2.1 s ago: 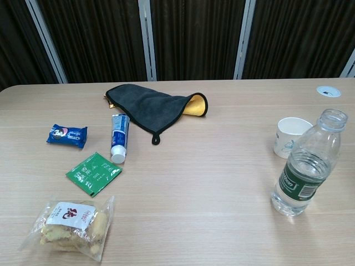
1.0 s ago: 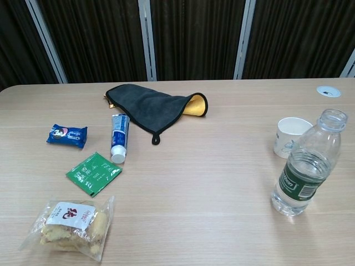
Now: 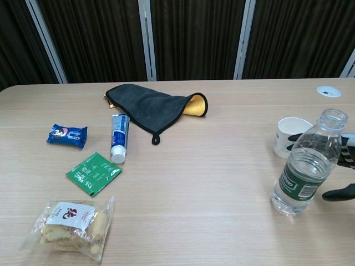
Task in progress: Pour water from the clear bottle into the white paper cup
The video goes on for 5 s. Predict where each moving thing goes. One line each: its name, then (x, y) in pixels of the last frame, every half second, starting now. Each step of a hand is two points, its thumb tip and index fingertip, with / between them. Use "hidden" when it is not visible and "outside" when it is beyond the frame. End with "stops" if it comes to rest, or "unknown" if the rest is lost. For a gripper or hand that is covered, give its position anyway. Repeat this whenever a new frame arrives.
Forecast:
clear water bottle with green label: (308, 164) (308, 164) (308, 163) (312, 154) (337, 120) (351, 93) (349, 100) (352, 102) stops
right black robot hand: (322, 196)/(288, 139) (302, 194)/(277, 139) (292, 191)/(270, 148) (290, 171)/(281, 156) (316, 142)/(312, 134) (341, 120)/(340, 102) (339, 120)/(341, 91) (348, 121)/(345, 92) (351, 125)/(345, 95) (353, 123)/(345, 94) (354, 122)/(346, 93)

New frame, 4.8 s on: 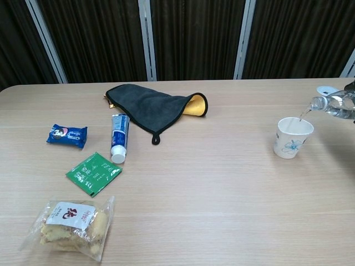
clear water bottle with green label: (352, 105) (352, 105) (353, 106) (353, 106) (354, 106) (354, 105) (353, 100) hidden (354, 150) (330, 150) (306, 154)
right black robot hand: (353, 122)/(346, 93) (354, 122)/(347, 93) (354, 123)/(350, 93) (354, 124)/(352, 93) outside outside outside outside (353, 154)/(343, 145) (316, 166)/(309, 157) (285, 176)/(282, 166)

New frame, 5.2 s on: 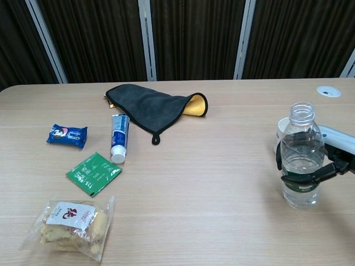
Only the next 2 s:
clear water bottle with green label: (302, 156) (311, 158) (324, 161) stops
right black robot hand: (281, 178)/(278, 166) (291, 188)/(272, 152) (309, 187)/(285, 136) (329, 190)/(302, 125) outside

